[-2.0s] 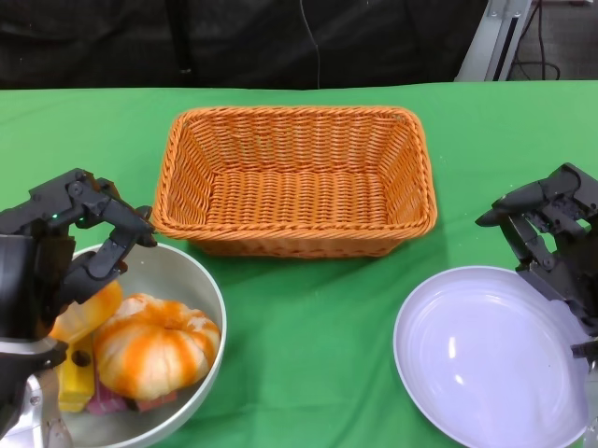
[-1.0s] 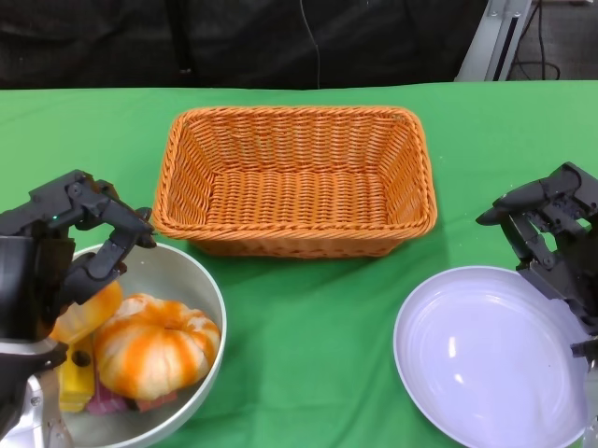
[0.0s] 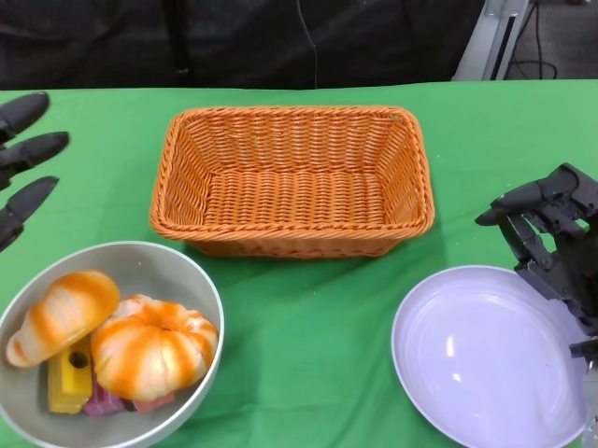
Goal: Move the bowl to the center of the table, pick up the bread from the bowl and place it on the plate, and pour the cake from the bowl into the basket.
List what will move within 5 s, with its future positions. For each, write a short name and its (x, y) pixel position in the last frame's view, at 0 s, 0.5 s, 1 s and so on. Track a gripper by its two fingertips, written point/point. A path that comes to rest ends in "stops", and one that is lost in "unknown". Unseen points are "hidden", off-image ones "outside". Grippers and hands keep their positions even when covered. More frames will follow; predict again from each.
gray bowl: (109, 347) (109, 347) (109, 347) (109, 347) (110, 347) (115, 346) (133, 347) (163, 350) (199, 353) (221, 355) (244, 358)
smaller ring-shaped bread: (65, 316) (65, 316) (65, 316) (65, 316) (66, 316) (71, 316) (88, 319) (119, 327) (156, 330) (177, 332) (198, 335)
plump round striped bread: (155, 347) (155, 347) (155, 347) (155, 347) (156, 347) (160, 345) (177, 345) (206, 350) (242, 354) (261, 358) (282, 362)
yellow cake piece: (71, 372) (71, 372) (71, 372) (71, 372) (71, 372) (77, 371) (94, 375) (122, 384) (155, 388) (174, 390) (195, 392)
purple cake piece: (106, 387) (106, 387) (106, 387) (106, 387) (106, 387) (112, 386) (129, 387) (158, 392) (189, 395) (207, 397) (228, 400)
left black gripper: (55, 179)/(47, 97) (38, 212)/(31, 129) (21, 244)/(14, 160) (14, 269)/(7, 189) (22, 281)/(10, 211) (27, 286)/(11, 219) (44, 295)/(27, 230) (76, 313)/(64, 246) (107, 317)/(97, 247) (125, 318)/(117, 247) (145, 317)/(140, 250)
right black gripper: (501, 216)/(491, 205) (499, 215)/(489, 205) (498, 215)/(488, 205) (496, 215)/(485, 204) (492, 215)/(481, 205) (493, 216)/(482, 205) (494, 216)/(483, 205) (494, 216)/(484, 204) (491, 219)/(480, 209) (490, 220)/(478, 210) (487, 223)/(475, 212)

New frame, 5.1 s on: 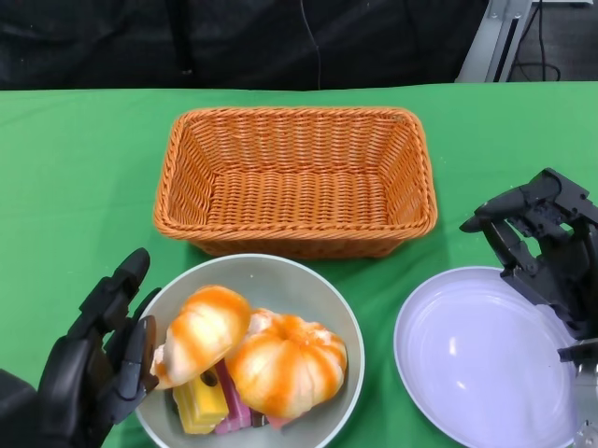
gray bowl: (249, 358) (256, 357) (264, 355) stops
smaller ring-shaped bread: (202, 335) (213, 327) (223, 319) (230, 314) stops
plump round striped bread: (286, 363) (295, 364) (303, 366) (308, 367) stops
yellow cake piece: (199, 393) (207, 384) (215, 374) (220, 369) stops
purple cake piece: (233, 400) (238, 395) (243, 390) stops
left black gripper: (149, 317)/(145, 250) (165, 301)/(158, 231) (180, 284)/(171, 213) (180, 259)/(172, 196) (154, 221)/(156, 181) (140, 204)/(149, 182) (141, 219)/(155, 208) (135, 209)/(148, 199) (145, 211)/(156, 200) (154, 217)/(165, 205) (156, 217)/(159, 207)
right black gripper: (487, 223)/(475, 213) (485, 225)/(474, 215) (484, 227)/(473, 218) (485, 228)/(474, 217) (490, 228)/(479, 211) (487, 237)/(473, 196) (470, 261)/(450, 167) (406, 305)/(366, 198) (344, 311)/(289, 227) (302, 329)/(240, 245) (266, 361)/(194, 279)

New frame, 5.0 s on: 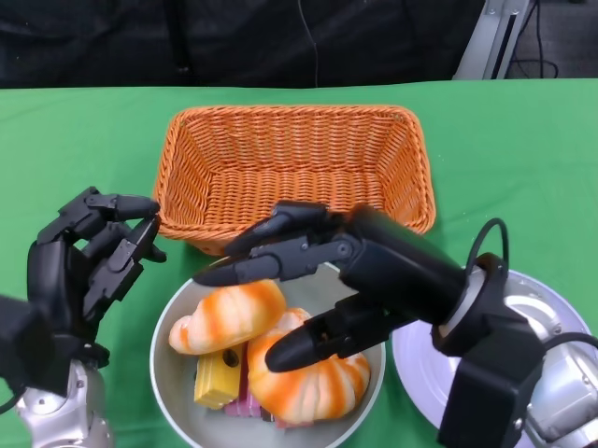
smaller ring-shaped bread: (230, 314) (230, 314) (230, 314) (230, 314) (230, 314) (230, 314) (229, 314) (227, 312) (224, 306) stops
plump round striped bread: (308, 367) (308, 367) (308, 367) (308, 367) (308, 367) (308, 367) (308, 367) (305, 365) (300, 359) (298, 356) (296, 353)
left black gripper: (156, 217)/(159, 207) (171, 227)/(175, 217) (179, 244)/(185, 222) (182, 254)/(189, 224) (168, 234)/(171, 210) (119, 187)/(124, 169) (101, 148)/(107, 133) (93, 145)/(97, 132) (100, 149)/(105, 136) stops
right black gripper: (266, 361)/(194, 279) (253, 380)/(184, 305) (246, 371)/(181, 297) (244, 362)/(182, 291) (258, 354)/(197, 287) (264, 354)/(204, 287) (271, 354)/(212, 286) (265, 350)/(211, 281) (256, 336)/(208, 266) (253, 330)/(208, 261) (249, 324)/(209, 257)

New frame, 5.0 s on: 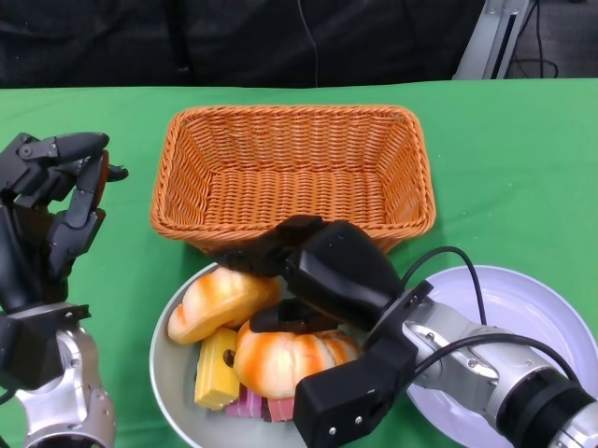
smaller ring-shaped bread: (225, 302) (226, 305) (227, 307) (229, 310) (232, 309) (244, 279) (259, 242) (286, 214) (368, 224) (449, 233) (466, 262)
plump round striped bread: (296, 353) (294, 350) (294, 350) (294, 354) (297, 357) (301, 360) (306, 364) stops
left black gripper: (104, 151)/(107, 139) (105, 150)/(109, 138) (106, 151)/(111, 140) (106, 154)/(112, 143) (107, 160)/(113, 149) (107, 161)/(112, 150) (106, 161)/(111, 150) (104, 160)/(110, 149) (103, 155)/(109, 144) (102, 149)/(107, 138) (100, 146)/(105, 135)
right black gripper: (249, 324)/(209, 257) (249, 317)/(210, 262) (249, 315)/(211, 269) (250, 320)/(212, 279) (255, 320)/(223, 282) (269, 296)/(242, 250) (284, 265)/(264, 211) (313, 243)/(299, 182) (395, 255)/(390, 194) (477, 267)/(481, 206) (493, 295)/(492, 236)

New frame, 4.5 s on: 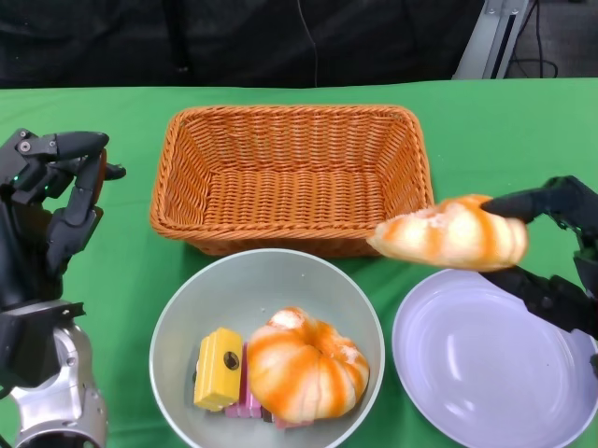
smaller ring-shaped bread: (449, 233) (466, 262) (482, 291) (497, 319) (503, 340) (508, 356) (506, 351) (504, 347) (501, 348) (498, 349) (500, 376)
right black gripper: (477, 267)/(481, 206) (493, 295)/(492, 236) (509, 323)/(503, 266) (523, 349)/(511, 293) (529, 365)/(505, 313) (534, 377)/(500, 327) (531, 371)/(497, 317) (528, 366)/(496, 306) (522, 368)/(497, 286) (517, 371)/(499, 266) (520, 359)/(512, 245)

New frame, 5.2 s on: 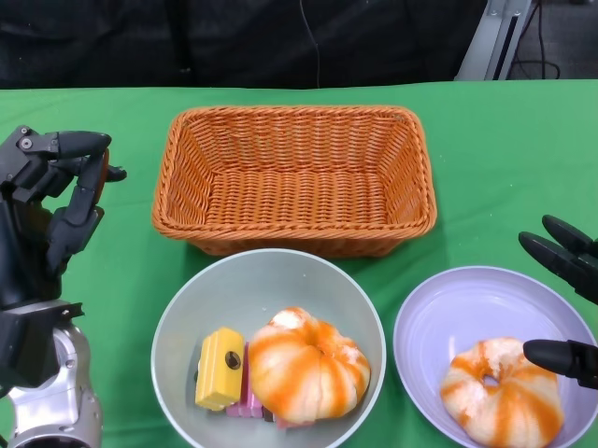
left black gripper: (106, 149)/(110, 140) (108, 152)/(114, 143) (113, 155)/(119, 146) (118, 158)/(124, 149) (121, 158)/(128, 149) (124, 157)/(131, 148) (128, 157)/(135, 147) (131, 157)/(139, 147) (130, 157)/(137, 147) (133, 161)/(141, 152) (136, 166)/(144, 157)
right black gripper: (523, 350)/(520, 236) (509, 320)/(502, 222) (478, 309)/(457, 219) (446, 298)/(412, 215) (419, 315)/(374, 237) (393, 339)/(339, 265) (369, 373)/(307, 302) (344, 410)/(279, 340) (323, 422)/(260, 351) (326, 419)/(261, 347) (329, 415)/(262, 343)

